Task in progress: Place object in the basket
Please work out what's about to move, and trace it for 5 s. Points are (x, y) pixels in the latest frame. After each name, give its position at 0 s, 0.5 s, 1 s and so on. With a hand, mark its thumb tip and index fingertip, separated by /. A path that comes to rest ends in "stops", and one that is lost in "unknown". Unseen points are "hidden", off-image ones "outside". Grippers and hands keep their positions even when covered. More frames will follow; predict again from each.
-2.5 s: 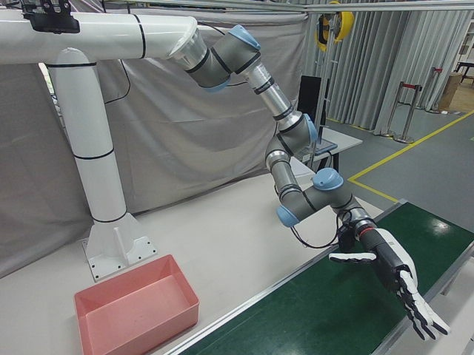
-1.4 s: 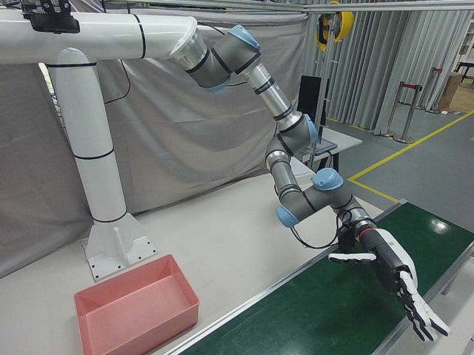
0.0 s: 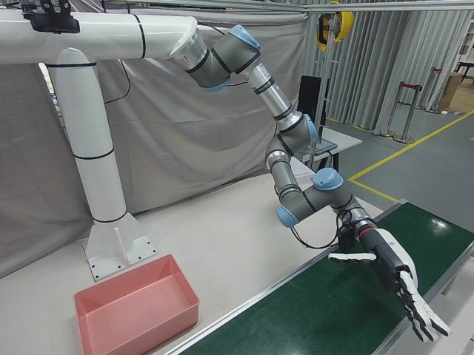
plastic bottle with yellow cap: hidden hidden hidden hidden hidden (225, 354) (233, 353) (230, 349) (203, 340) (176, 331) (144, 314)
five-fingered robot hand: (329, 257)/(450, 333) (327, 259)/(448, 336) (305, 270)/(410, 348) (274, 283)/(362, 354) (248, 292)/(323, 354) (224, 300)/(287, 354) (212, 306)/(257, 354) (198, 309)/(225, 353) (181, 304)/(192, 344) (163, 299)/(158, 336) (138, 286)/(122, 321)

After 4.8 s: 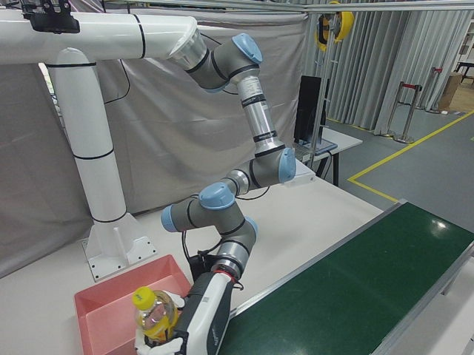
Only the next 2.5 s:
plastic bottle with yellow cap: (161, 325) (123, 299) (112, 279) (123, 264) (129, 274) (131, 296)
five-fingered robot hand: (153, 296)/(139, 331) (118, 274)/(99, 306) (109, 254)/(89, 287) (119, 237)/(102, 272) (124, 228)/(100, 276) (126, 224)/(89, 289)

